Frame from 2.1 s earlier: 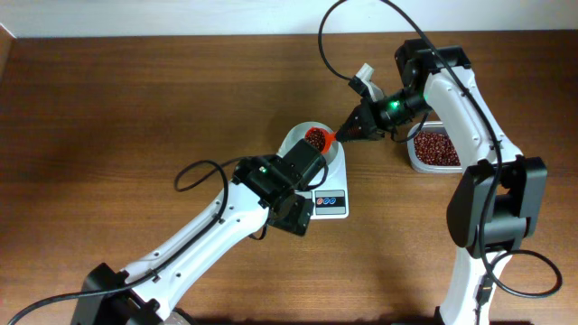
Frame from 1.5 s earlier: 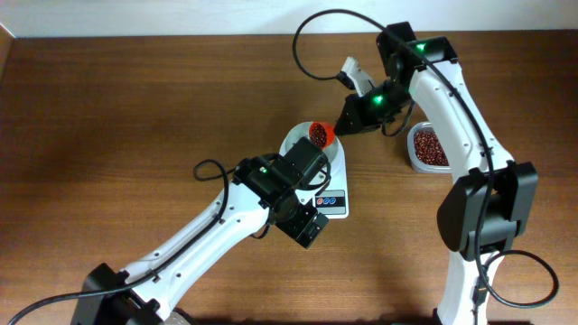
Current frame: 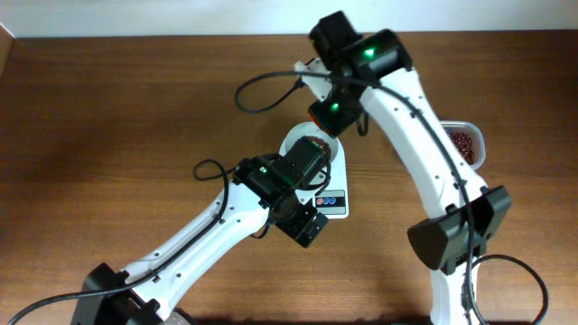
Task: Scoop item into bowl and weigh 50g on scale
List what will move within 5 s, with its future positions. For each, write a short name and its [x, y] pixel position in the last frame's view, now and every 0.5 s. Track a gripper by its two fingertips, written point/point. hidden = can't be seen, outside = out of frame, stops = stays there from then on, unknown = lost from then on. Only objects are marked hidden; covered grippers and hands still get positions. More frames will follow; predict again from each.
red measuring scoop: [322, 118] hidden hidden [329, 110] [418, 104] [452, 133] [448, 142] [447, 145] [458, 144] [468, 142] [467, 143]
robot's right gripper: [328, 122]/[329, 122] [325, 120]/[325, 120] [323, 118]/[323, 117] [330, 108]/[330, 108] [435, 102]/[436, 102] [457, 135]/[457, 135] [435, 146]/[435, 146] [442, 150]/[442, 150] [468, 148]/[468, 148] [476, 145]/[476, 146] [477, 146]/[477, 146]

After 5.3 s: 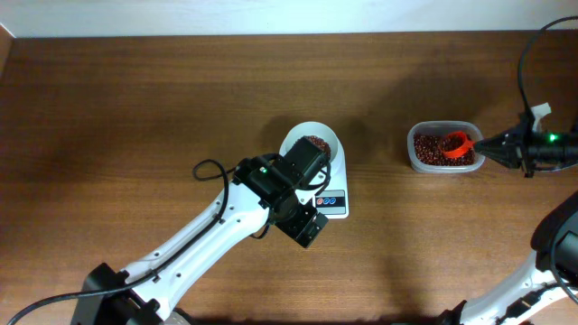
red measuring scoop: [466, 144] [470, 133] [468, 127] [413, 125] [350, 130] [331, 127] [335, 118] [335, 118] [335, 118] [335, 118] [335, 124]
robot's right gripper: [476, 147]/[476, 147] [482, 136]/[482, 136] [481, 131]/[481, 131] [426, 125]/[426, 125] [352, 129]/[352, 129] [337, 124]/[337, 124] [342, 119]/[342, 119] [342, 119]/[342, 119] [342, 119]/[342, 119] [342, 119]/[342, 119] [344, 126]/[344, 126]

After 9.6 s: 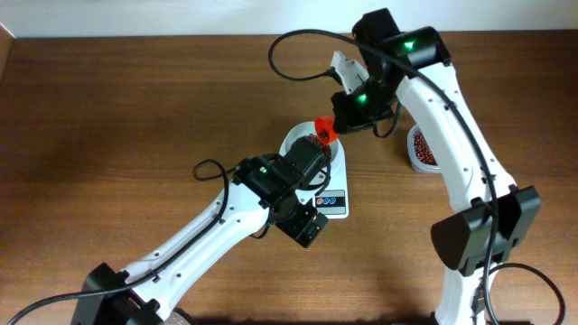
red measuring scoop: [333, 126] [343, 116] [344, 116] [443, 109] [469, 135] [457, 147] [450, 146] stops
robot's right gripper: [337, 128]/[337, 128] [351, 114]/[352, 114] [353, 115]/[354, 115] [451, 110]/[451, 110] [480, 142]/[480, 142] [458, 148]/[459, 148] [440, 146]/[440, 146] [444, 145]/[447, 147] [453, 132]/[470, 139] [432, 130]/[435, 131] [457, 152]/[459, 153]

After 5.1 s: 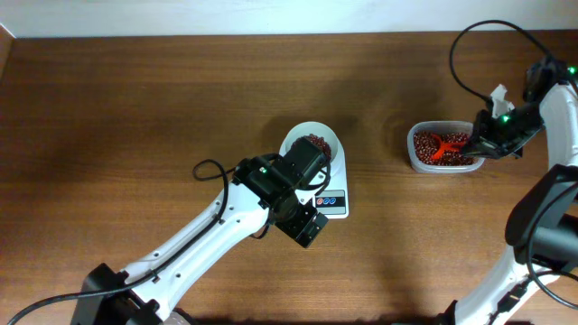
robot's left gripper: [276, 206]/[313, 232] [276, 206]/[313, 232] [276, 206]/[313, 232] [276, 206]/[313, 232] [276, 206]/[313, 232] [276, 206]/[313, 232] [276, 206]/[313, 232] [276, 206]/[313, 232] [277, 167]/[317, 194] [255, 161]/[301, 188] [249, 180]/[290, 202]
robot's right gripper: [463, 151]/[465, 152] [479, 151]/[482, 153] [481, 149]/[485, 151] [447, 136]/[452, 138] [367, 135]/[400, 141] stops

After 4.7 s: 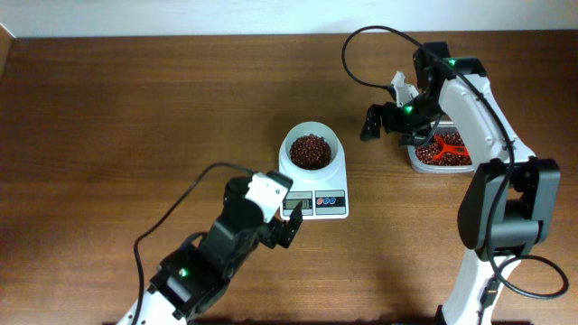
robot's left gripper: [257, 177]/[300, 202] [242, 185]/[283, 207] [200, 197]/[246, 210] [173, 196]/[222, 201] [159, 199]/[207, 197] stops
robot's right gripper: [363, 137]/[398, 143] [363, 137]/[398, 143] [363, 138]/[398, 143] [363, 138]/[398, 143] [363, 138]/[398, 143] [363, 138]/[398, 143] [349, 120]/[387, 102] [399, 197]/[443, 177] [380, 216]/[417, 197] [382, 219]/[421, 197] [386, 226]/[428, 204]

